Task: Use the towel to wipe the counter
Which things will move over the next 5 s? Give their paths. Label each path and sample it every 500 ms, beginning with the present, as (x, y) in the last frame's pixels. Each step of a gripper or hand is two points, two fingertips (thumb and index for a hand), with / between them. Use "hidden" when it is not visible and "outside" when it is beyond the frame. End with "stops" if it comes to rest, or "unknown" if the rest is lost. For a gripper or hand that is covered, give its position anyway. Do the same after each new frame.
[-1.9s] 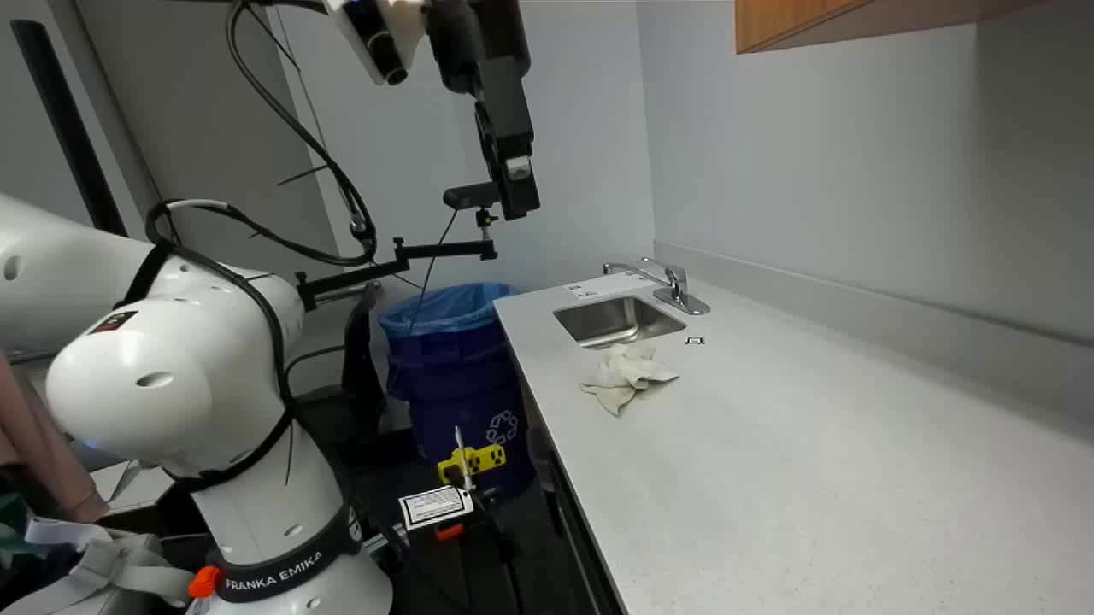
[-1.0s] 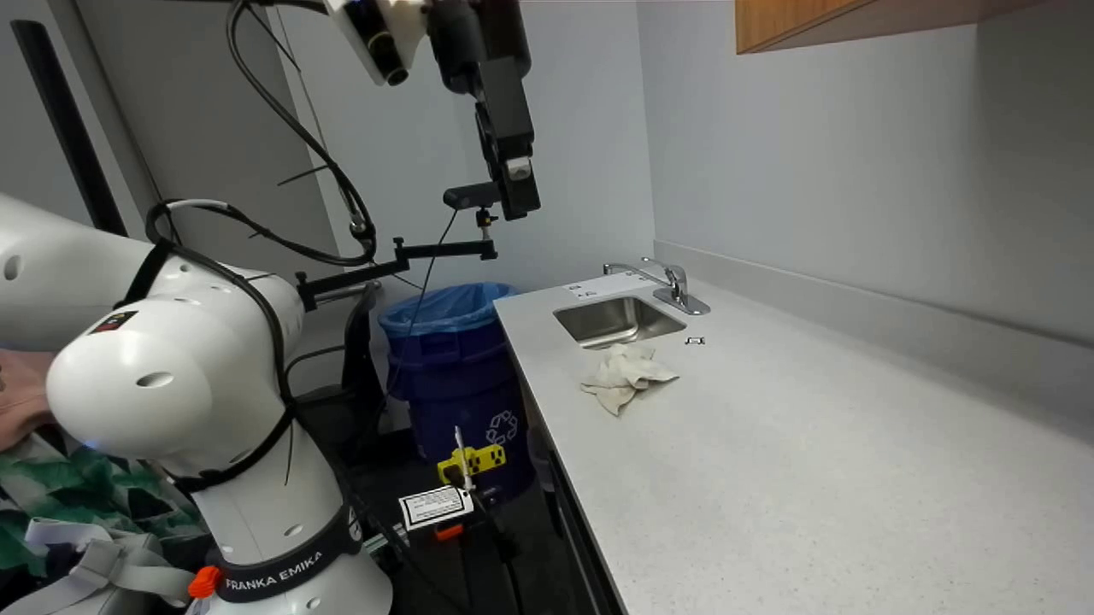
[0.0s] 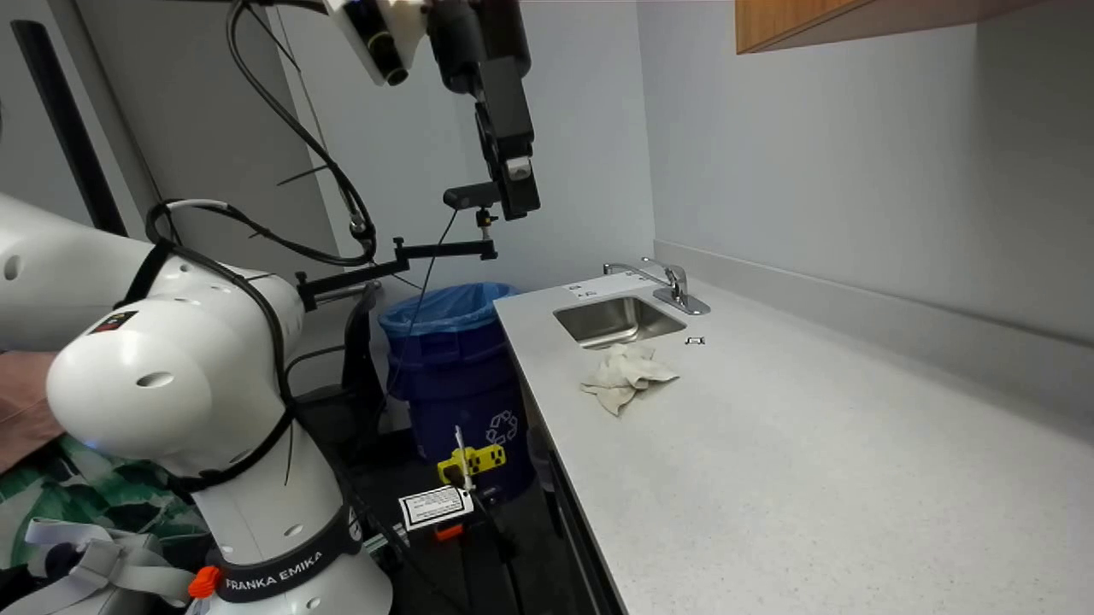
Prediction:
gripper: (528, 208)/(519, 218) (528, 220)/(518, 227) (523, 279)/(508, 273) (573, 288)/(544, 283) (609, 282)/(572, 281) (633, 306)/(594, 302) (633, 304)/(594, 300) (633, 325)/(595, 318) (634, 349)/(600, 335) (646, 371)/(613, 353) (645, 391)/(619, 374)

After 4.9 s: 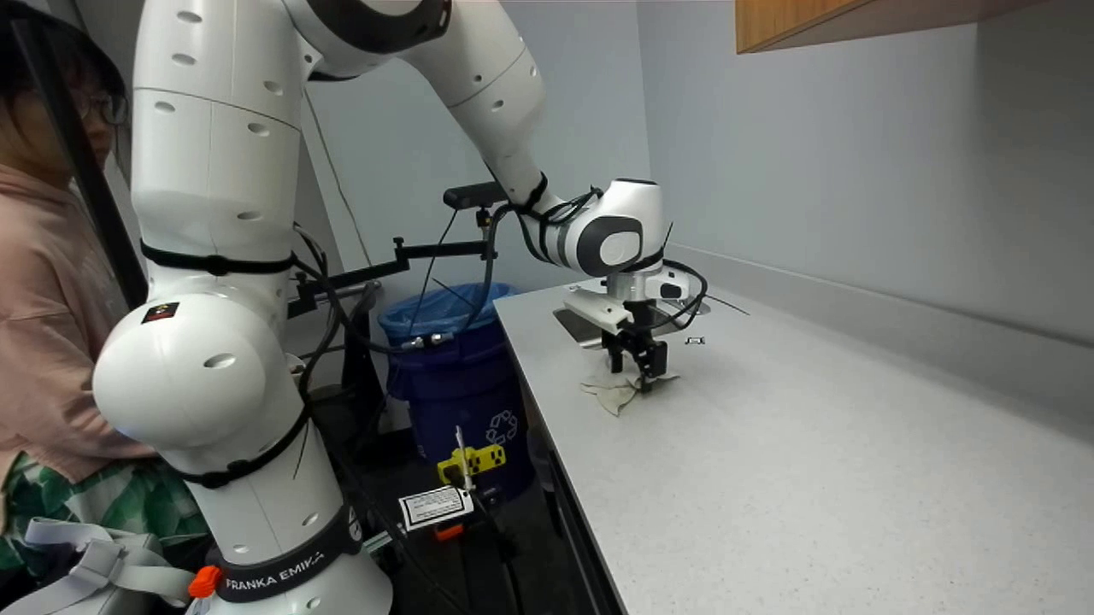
stained white towel: (626, 376) (626, 376) (629, 360) (650, 348) (671, 335) (682, 332) (712, 348) (763, 368) (770, 374) (774, 396) (767, 436)
human hand: outside outside outside outside outside (109, 333)/(130, 343) (87, 369)/(109, 380) (72, 386)/(94, 397) (73, 397)/(95, 409) (103, 450)/(129, 463) (110, 458)/(136, 465)
gripper: (646, 390)/(618, 372) (640, 381)/(629, 374) (642, 338)/(640, 338) (655, 278)/(654, 278) (672, 255)/(670, 254) (671, 256)/(669, 256) (706, 282)/(705, 281) (765, 303)/(764, 303) (770, 304)/(769, 304) (773, 339)/(772, 338) (767, 393)/(767, 392)

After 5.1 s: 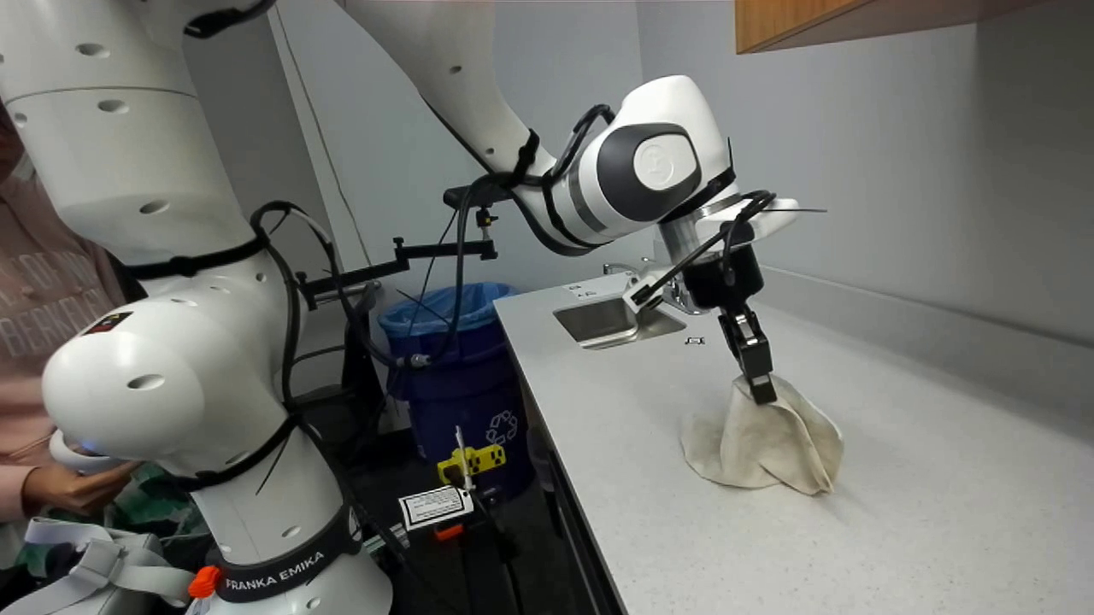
stained white towel: (766, 441) (768, 458) (773, 473) (782, 486) (788, 495) (788, 495) (788, 495) (788, 495) (790, 501) (780, 485) (729, 442)
human hand: (111, 460)/(137, 465) (93, 422)/(113, 436) (90, 408)/(109, 426) (111, 430)/(133, 444) (126, 446)/(150, 458) outside outside outside outside outside outside
gripper: (767, 399)/(767, 398) (778, 428)/(771, 415) (804, 413)/(783, 388) (793, 334)/(773, 321) (777, 369)/(772, 363) (777, 405)/(776, 405) (778, 407)/(778, 407) (789, 447)/(789, 446) (797, 509)/(797, 509) (788, 492)/(788, 492) (731, 439)/(730, 439)

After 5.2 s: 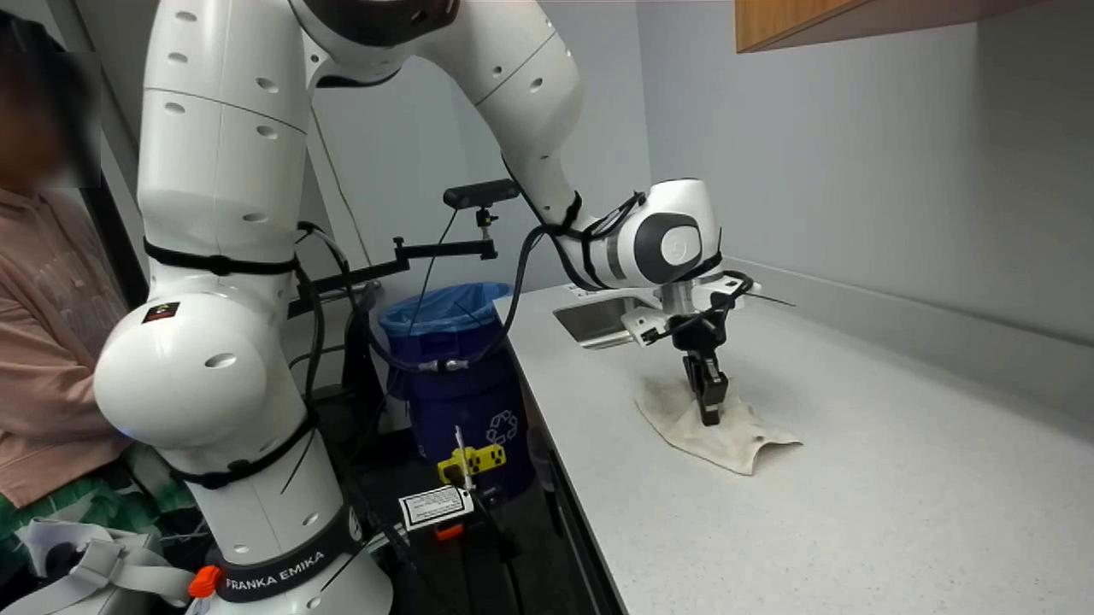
stained white towel: (708, 424) (705, 419) (727, 430) (768, 469) (810, 507) (847, 539) (798, 482) (725, 425) (688, 407) (742, 452) (797, 497)
gripper: (711, 423)/(711, 423) (710, 419)/(710, 419) (743, 437)/(743, 436) (816, 503)/(816, 503) (872, 584)/(872, 584) (860, 561)/(859, 560) (793, 478)/(793, 477) (720, 421)/(720, 421) (679, 400)/(679, 400) (713, 417)/(713, 416) (799, 480)/(799, 480)

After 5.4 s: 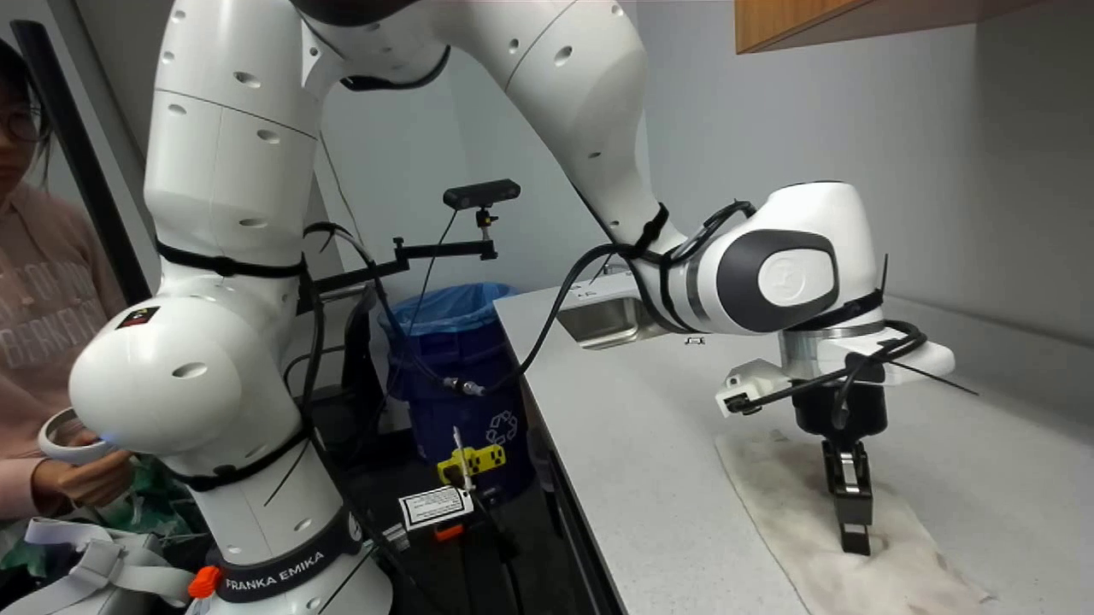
stained white towel: (841, 533) (866, 554) (827, 507) (745, 446) (708, 420) (753, 462) (815, 517) (827, 531) (834, 540) stops
human hand: (99, 444)/(130, 454) outside outside outside outside outside (109, 419)/(137, 431) (107, 378)/(132, 388) (95, 330)/(121, 337) (69, 282)/(99, 287) (52, 276)/(82, 284)
gripper: (856, 550)/(856, 549) (885, 593)/(885, 592) (816, 502)/(816, 501) (732, 431)/(732, 431) (696, 412)/(696, 411) (755, 450)/(754, 449) (841, 549)/(841, 549) (857, 578)/(857, 577) (843, 509)/(843, 509) (786, 444)/(786, 444) (760, 415)/(753, 406)

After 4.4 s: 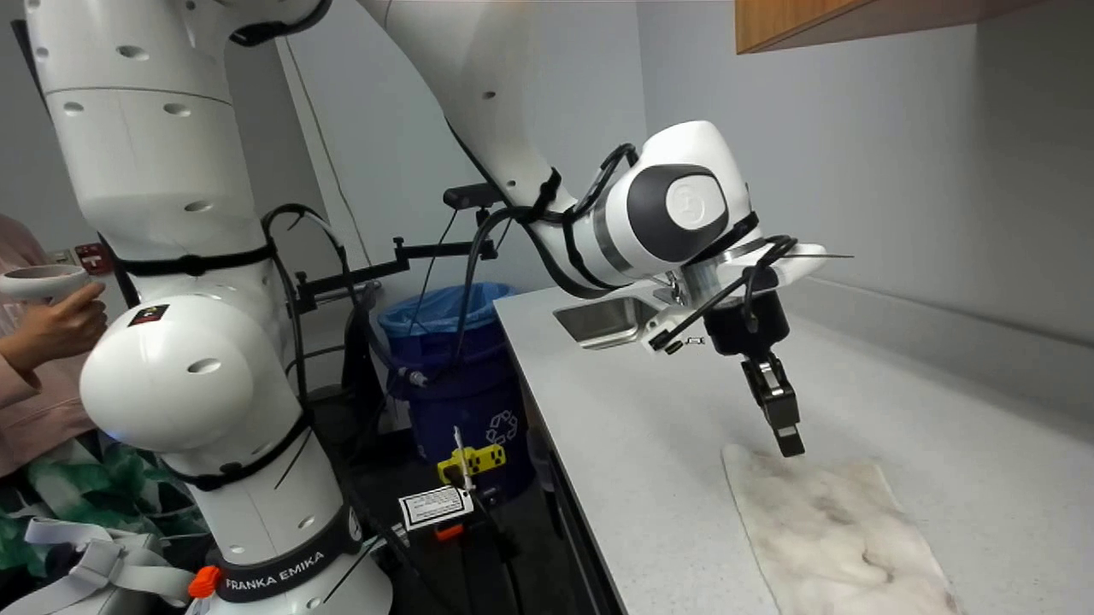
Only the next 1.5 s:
human hand: (72, 284)/(103, 287) (55, 277)/(85, 285) (39, 271)/(68, 282) (24, 265)/(51, 280)
gripper: (796, 453)/(796, 453) (764, 419)/(759, 413) (746, 396)/(729, 374) (743, 368)/(718, 339)

